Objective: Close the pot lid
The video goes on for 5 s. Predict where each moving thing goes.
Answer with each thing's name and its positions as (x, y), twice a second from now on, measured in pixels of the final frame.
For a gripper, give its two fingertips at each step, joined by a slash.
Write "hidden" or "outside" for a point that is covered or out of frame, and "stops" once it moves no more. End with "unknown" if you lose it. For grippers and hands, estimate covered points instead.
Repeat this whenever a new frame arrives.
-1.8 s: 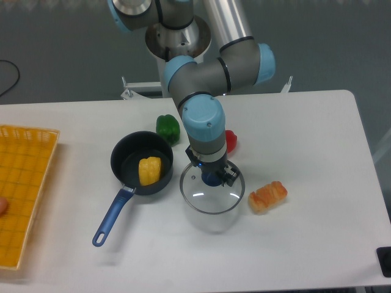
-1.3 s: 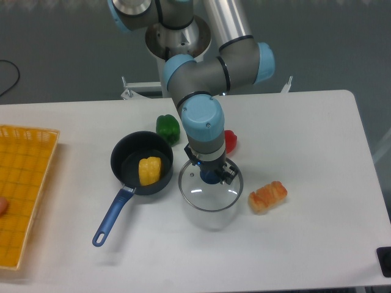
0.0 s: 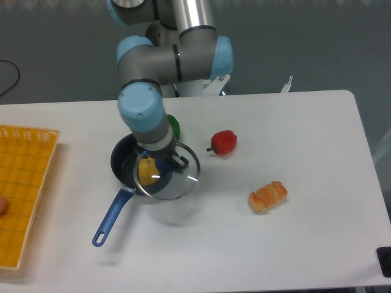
glass lid with blue knob: (167, 171) (152, 166) (145, 163) (142, 160) (141, 158) stops
gripper: (177, 167)/(167, 160) (157, 162)/(148, 155) (151, 159)/(143, 151) (147, 158)/(139, 150) stops

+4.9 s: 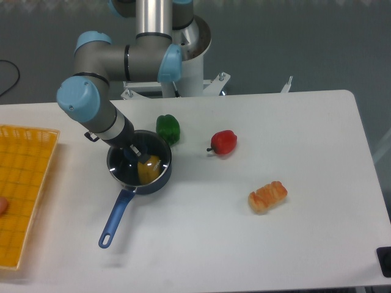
gripper: (145, 156)/(138, 147) (145, 155)/(138, 147) (147, 154)/(140, 146) (148, 155)/(140, 147) (148, 156)/(141, 148) (150, 155)/(142, 146) (151, 156)/(142, 146) (150, 158)/(138, 144) (151, 160)/(136, 142) (152, 160)/(135, 139) (155, 160)/(136, 139)

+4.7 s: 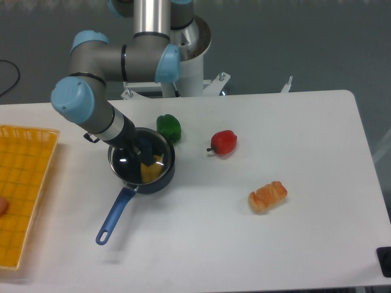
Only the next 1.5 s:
gripper: (153, 161)/(135, 141) (155, 155)/(135, 135) (158, 155)/(136, 135) (203, 150)/(175, 131)

